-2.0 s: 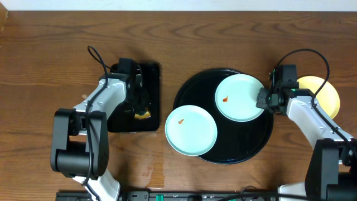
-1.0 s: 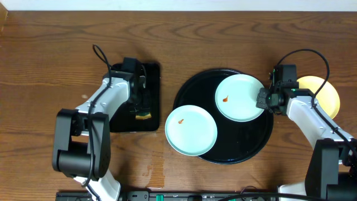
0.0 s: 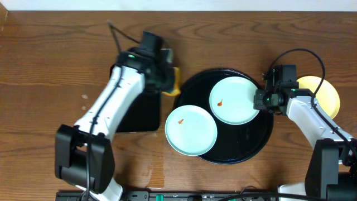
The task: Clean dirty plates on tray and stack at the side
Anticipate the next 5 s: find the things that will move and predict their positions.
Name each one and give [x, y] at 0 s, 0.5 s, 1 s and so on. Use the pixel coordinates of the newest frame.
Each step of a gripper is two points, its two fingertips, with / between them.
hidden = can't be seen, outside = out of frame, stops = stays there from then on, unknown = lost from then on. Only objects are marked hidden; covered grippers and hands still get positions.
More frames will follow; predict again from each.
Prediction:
yellow and green sponge: [172, 82] [208, 87] [215, 90] [215, 92] [218, 89] [233, 100] [226, 100] [221, 92] [208, 84] [186, 79] [156, 91]
pale green plate: [191, 130] [191, 130] [191, 130] [191, 132] [189, 125] stops
robot's left gripper: [181, 79]/[182, 79] [215, 81]/[216, 81] [223, 90]/[224, 90] [223, 90]/[224, 91] [227, 89]/[228, 89] [242, 100]/[243, 101] [238, 104]/[239, 105] [224, 90]/[225, 90] [209, 71]/[210, 72] [199, 69]/[200, 69] [156, 80]/[157, 80]
robot's right gripper: [260, 101]/[260, 101] [258, 102]/[258, 102] [255, 98]/[260, 98] [253, 99]/[253, 99] [258, 105]/[258, 105] [259, 106]/[259, 106] [259, 107]/[259, 107] [259, 108]/[259, 108] [259, 108]/[259, 108] [268, 105]/[268, 105] [273, 99]/[274, 99]

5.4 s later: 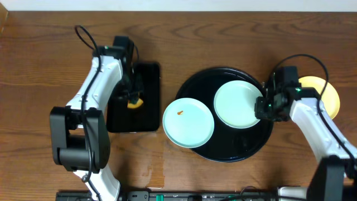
yellow and green sponge: [134, 100] [135, 111] stops
pale green plate: [239, 104] [239, 104] [239, 104] [239, 104] [242, 99] [252, 92] [253, 94] [255, 96] [254, 98] [251, 100] [248, 101]
robot's left gripper: [138, 90]/[139, 90] [128, 101]/[147, 98] stops
robot's right gripper: [256, 112]/[264, 113] [252, 113]/[255, 114] [253, 117]/[258, 118] [259, 112]/[264, 114] [262, 109]/[262, 109] [279, 88]/[279, 88] [270, 85]/[270, 85] [270, 114]/[283, 120] [270, 110]/[278, 113] [272, 101]/[279, 103] [276, 104]/[276, 104]

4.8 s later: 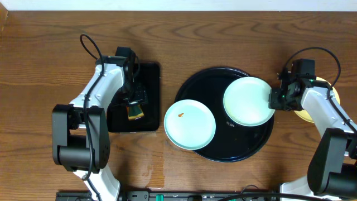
pale green plate: [249, 102] [248, 101] [247, 101] [247, 100] [247, 98] [247, 90] [248, 91] [246, 92] [247, 88] [250, 83] [251, 83]
robot's right gripper: [275, 103]/[275, 103] [279, 96]/[279, 96] [272, 96]/[274, 97] [270, 97]/[276, 99] [268, 93]/[273, 95] [269, 93]/[269, 93] [273, 93]/[273, 93] [274, 90]/[274, 90] [267, 86]/[267, 86] [271, 84]/[271, 84] [271, 84]/[271, 84]

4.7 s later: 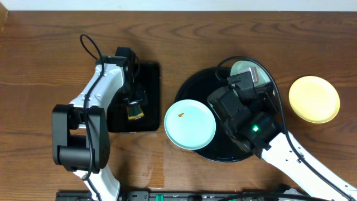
pale green plate: [251, 83] [251, 83] [249, 85] [249, 88] [267, 89] [305, 92] [313, 101] [314, 98] stops
pale green plate: [190, 124] [190, 124] [190, 124] [190, 124] [190, 124] [190, 124] [190, 124] [190, 124] [189, 126] [188, 136] [193, 134]
robot's right gripper: [271, 84]/[271, 84] [271, 84]/[271, 84] [268, 86]/[268, 86] [270, 90]/[270, 90] [282, 95]/[282, 95] [333, 111]/[333, 111] [328, 110]/[334, 120] [275, 97]/[284, 104] [216, 131]/[229, 131] [207, 144]/[209, 145] [233, 123]/[233, 123]

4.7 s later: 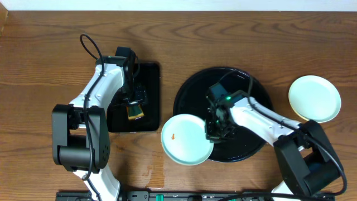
pale green plate: [187, 140] [198, 130] [209, 121] [220, 112] stops
robot's left gripper: [127, 102]/[148, 98] [127, 102]/[148, 98] [127, 102]/[148, 98] [127, 102]/[148, 98] [127, 101]/[148, 98] [129, 96]/[150, 92] [140, 99]/[147, 98] [146, 104]/[147, 104] [135, 102]/[146, 99] [143, 108]/[144, 108] [135, 99]/[148, 96]
robot's right gripper: [212, 142]/[212, 142] [241, 104]/[241, 104] [239, 106]/[251, 103] [244, 112]/[249, 112] [244, 112]/[244, 112] stops

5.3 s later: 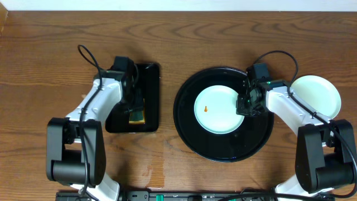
yellow and green sponge: [137, 113] [138, 114] [139, 115] [139, 116] [152, 111] [183, 97] [201, 91] [202, 98] [203, 104] hidden [126, 86]
robot's left gripper: [134, 103]/[145, 101] [138, 107]/[149, 107] [135, 103]/[147, 102] [144, 110]/[148, 110] [145, 107]/[146, 107] [178, 81]/[179, 81] [217, 98]/[218, 98] [224, 111]/[225, 112] [207, 102]/[208, 103] [194, 86]/[195, 86] [153, 77]/[155, 77]

